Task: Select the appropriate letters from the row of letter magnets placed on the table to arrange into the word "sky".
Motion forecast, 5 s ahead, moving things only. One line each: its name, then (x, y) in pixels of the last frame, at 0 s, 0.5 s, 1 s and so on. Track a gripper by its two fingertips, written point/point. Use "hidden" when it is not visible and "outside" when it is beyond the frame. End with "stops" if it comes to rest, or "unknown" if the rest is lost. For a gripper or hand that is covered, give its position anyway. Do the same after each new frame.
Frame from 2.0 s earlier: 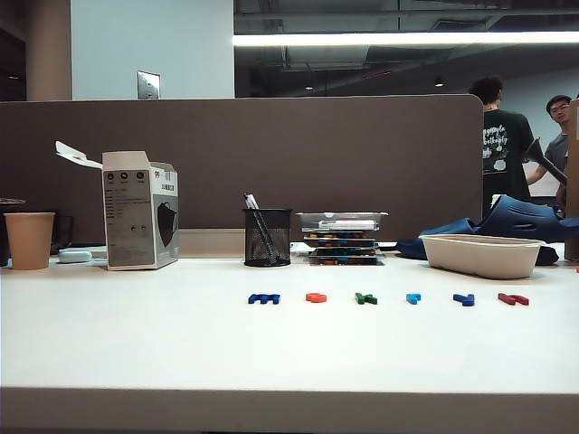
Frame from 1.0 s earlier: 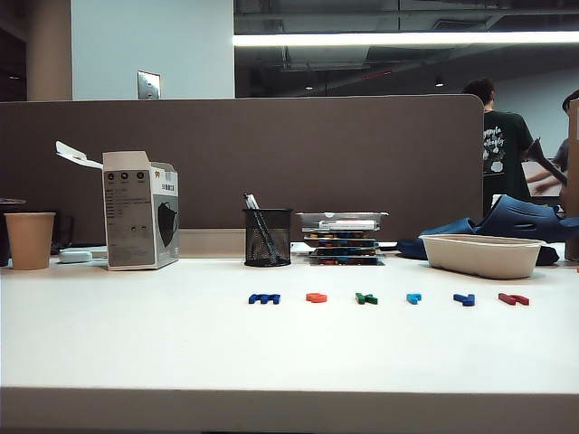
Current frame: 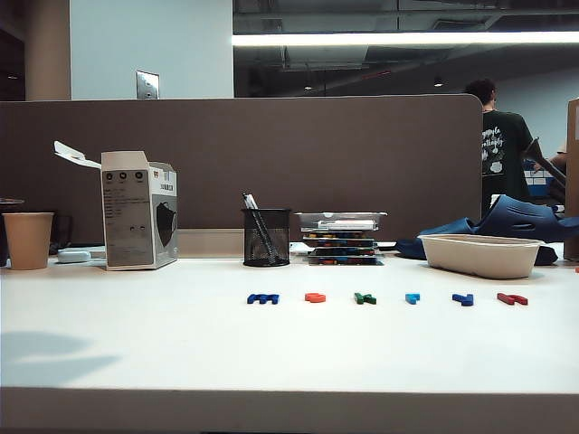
robot's right gripper: outside outside outside outside outside (368, 69)/(398, 85) (312, 199)/(345, 207) (312, 269)/(344, 267) (308, 285)/(341, 281) (301, 296)/(333, 293) (302, 300)/(321, 297)

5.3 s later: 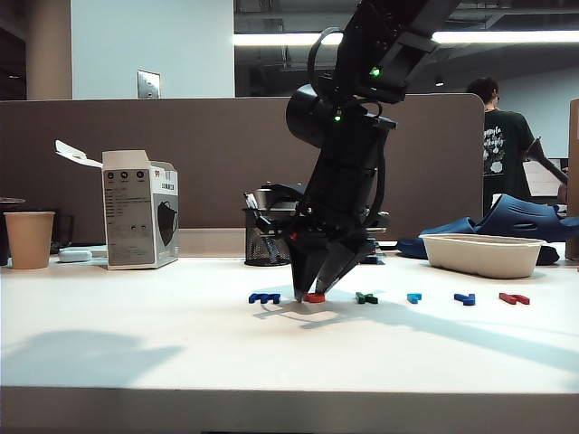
orange letter s magnet: (314, 297) (314, 298) (318, 306) (329, 320) (338, 328) (329, 330) (323, 331) stops
robot's right gripper: (299, 301)/(319, 298) (303, 300)/(316, 298) (317, 310)/(332, 309) (315, 328)/(335, 332) (330, 336)/(352, 336) (310, 339)/(331, 336) (302, 339)/(335, 336) (314, 294)/(349, 294) (358, 225)/(388, 226) (351, 277)/(380, 278) (345, 294)/(374, 296)

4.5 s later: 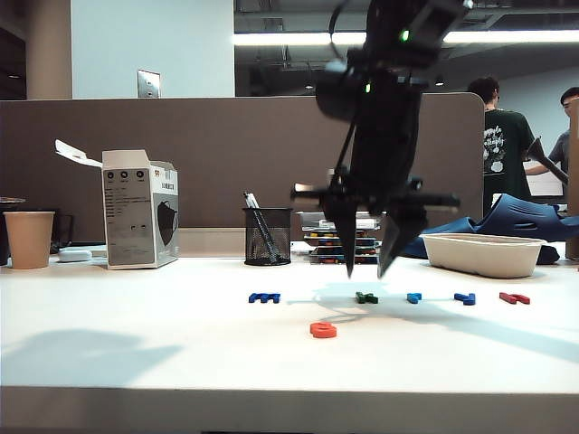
green letter k magnet: (366, 298) (366, 298) (367, 298) (369, 298) (372, 300) (367, 306) (372, 318) (379, 327) stops
robot's right gripper: (350, 272)/(379, 273) (345, 294)/(374, 296) (350, 298)/(380, 299) (360, 298)/(375, 299) (362, 300)/(376, 301) (356, 308)/(372, 308) (360, 317)/(378, 316) (378, 327)/(398, 327) (351, 331)/(398, 331) (373, 300)/(416, 302) (433, 242)/(471, 242)

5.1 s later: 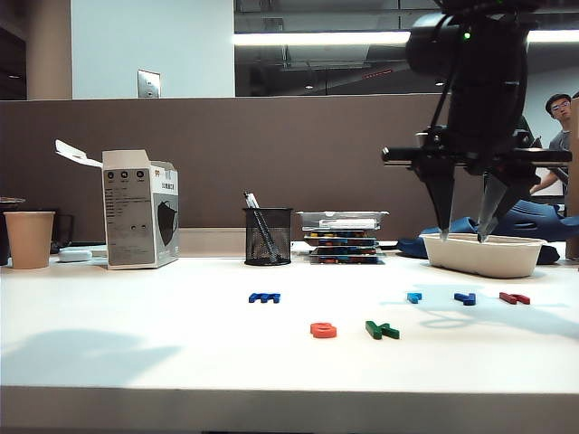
dark blue letter y magnet: (465, 299) (465, 299) (465, 299) (471, 299) (477, 300) (489, 302) (487, 307) (473, 312) (444, 318) (429, 323) (435, 328)
robot's right gripper: (443, 239)/(479, 240) (445, 276)/(473, 275) (442, 276)/(464, 275) (445, 296)/(466, 294) (458, 299)/(474, 297) (477, 299)/(480, 299) (469, 303)/(472, 303) (457, 308)/(460, 308) (428, 318)/(432, 318) (410, 322)/(413, 323) (423, 327)/(427, 327)

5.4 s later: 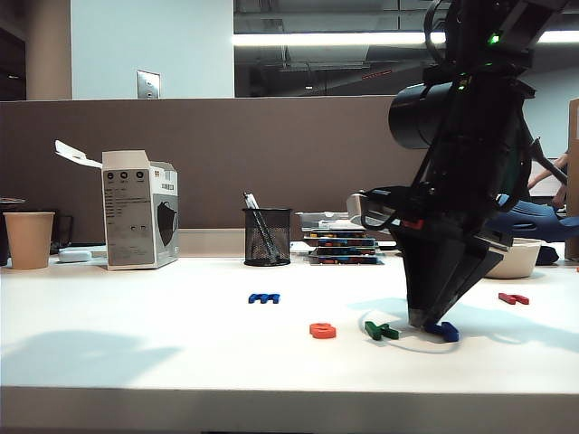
robot's right gripper: (418, 326)/(428, 327) (395, 270)/(405, 271) (441, 126)/(444, 126) outside outside outside outside outside outside outside outside

